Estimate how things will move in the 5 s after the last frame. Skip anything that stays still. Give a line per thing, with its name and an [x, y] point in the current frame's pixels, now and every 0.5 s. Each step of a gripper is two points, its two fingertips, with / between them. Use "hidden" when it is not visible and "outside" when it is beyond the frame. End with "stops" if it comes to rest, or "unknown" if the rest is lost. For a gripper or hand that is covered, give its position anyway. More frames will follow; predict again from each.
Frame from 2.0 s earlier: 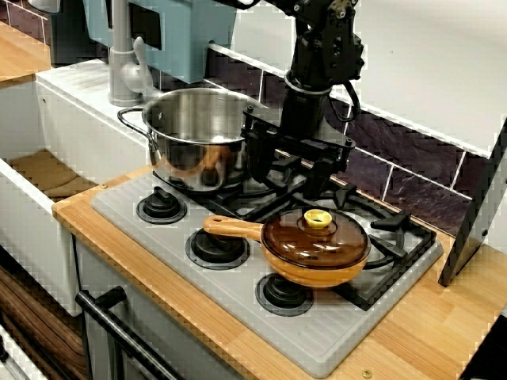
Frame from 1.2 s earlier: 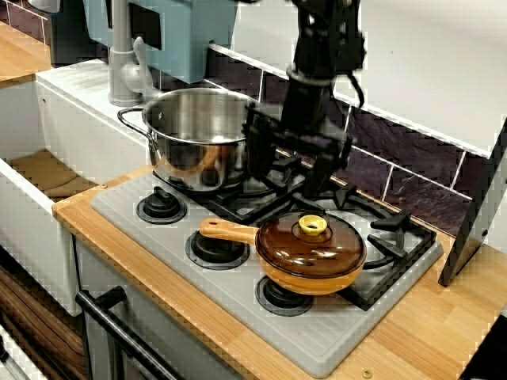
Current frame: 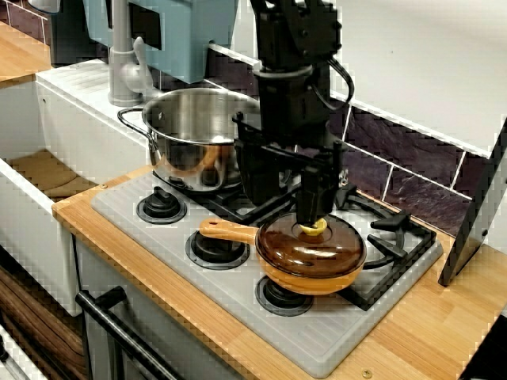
orange frying pan: [299, 253] [299, 253] [300, 253] [300, 253] [300, 253] [299, 254] [297, 256] [292, 257] [288, 259] stops
transparent lid with yellow knob: [311, 244] [312, 244] [313, 245] [313, 245] [313, 245] [312, 246] [310, 247] [320, 224] [330, 200] [355, 182] [356, 193]
black robot gripper: [260, 203]/[309, 223] [274, 219]/[323, 241] [280, 228]/[331, 250] [287, 226]/[332, 245] [294, 223]/[332, 240] [298, 224]/[331, 238] [301, 226]/[328, 238] [310, 203]/[338, 213] [318, 180]/[348, 188] [343, 164]/[372, 172] [345, 176]/[373, 184]

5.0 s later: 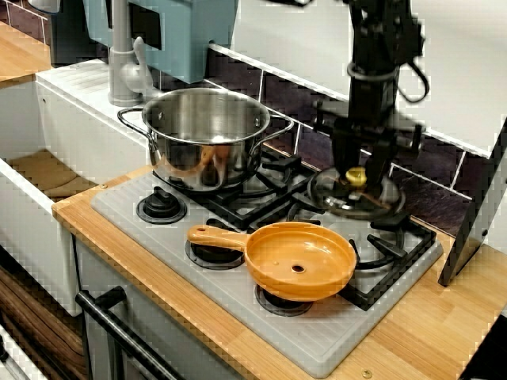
transparent lid with yellow knob: [356, 193] [355, 200] [353, 207] [352, 213] stops
black robot gripper: [345, 176]/[373, 184] [336, 177]/[371, 189] [327, 179]/[370, 193] [317, 181]/[368, 198] [312, 180]/[356, 201] [302, 186]/[334, 208] [296, 193]/[325, 216] [293, 199]/[320, 222] [291, 207]/[318, 231] [293, 231]/[321, 258] [296, 250]/[325, 280]

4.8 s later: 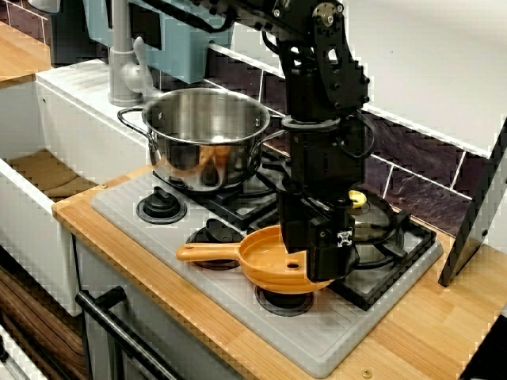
orange frying pan: [280, 258] [280, 258] [280, 258] [277, 258] [274, 255] [275, 206] [286, 181] [295, 160] [302, 150] [305, 151] [308, 152]
black robot gripper: [295, 250]/[324, 279] [296, 253]/[325, 284] [293, 269]/[322, 304] [302, 280]/[316, 299] [301, 271]/[313, 287] [303, 223]/[316, 240] [318, 205]/[333, 222] [328, 179]/[344, 195] [340, 166]/[355, 181] [345, 168]/[360, 182] [350, 170]/[365, 183]

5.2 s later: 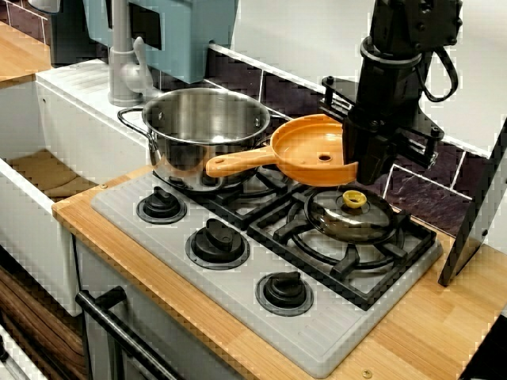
orange frying pan: [310, 152] [304, 162] [293, 159] [269, 133] [253, 112] [242, 97] [248, 98] [258, 104] [269, 110] stops
black robot gripper: [353, 170]/[367, 183] [347, 180]/[361, 193] [336, 175]/[350, 187] [312, 145]/[326, 156] [296, 123]/[310, 134] [285, 107]/[299, 118] [289, 109]/[303, 119] [298, 115]/[312, 125] [307, 121]/[321, 131] [304, 120]/[318, 129] [300, 123]/[319, 133]

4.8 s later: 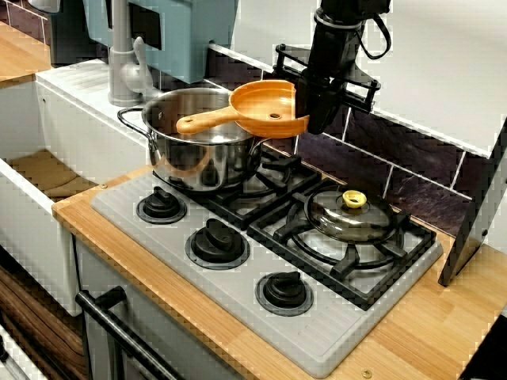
black robot gripper: [303, 123]/[316, 133] [296, 122]/[324, 134] [291, 120]/[331, 136] [288, 120]/[333, 138] [288, 112]/[334, 133] [290, 110]/[338, 131] [297, 114]/[346, 135] [311, 129]/[361, 148] [323, 136]/[373, 156] [336, 157]/[385, 178] [340, 179]/[385, 200]

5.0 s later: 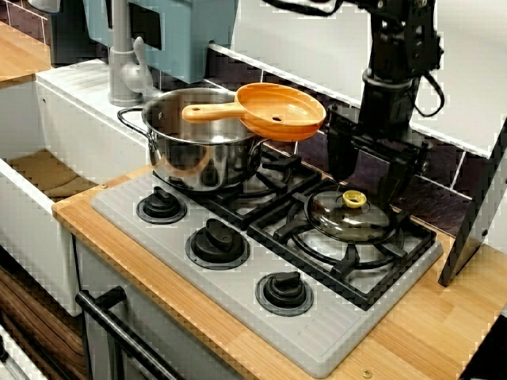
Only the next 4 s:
transparent lid with yellow knob: [352, 215] [352, 215] [352, 215] [353, 215] [353, 217] [347, 211] [339, 207] [329, 204] [319, 202]
black robot gripper: [340, 179]/[385, 200] [337, 188]/[381, 210] [334, 197]/[377, 219] [337, 203]/[370, 220] [341, 207]/[363, 218] [334, 198]/[357, 210] [325, 192]/[349, 205] [315, 189]/[339, 202] [304, 186]/[328, 199]

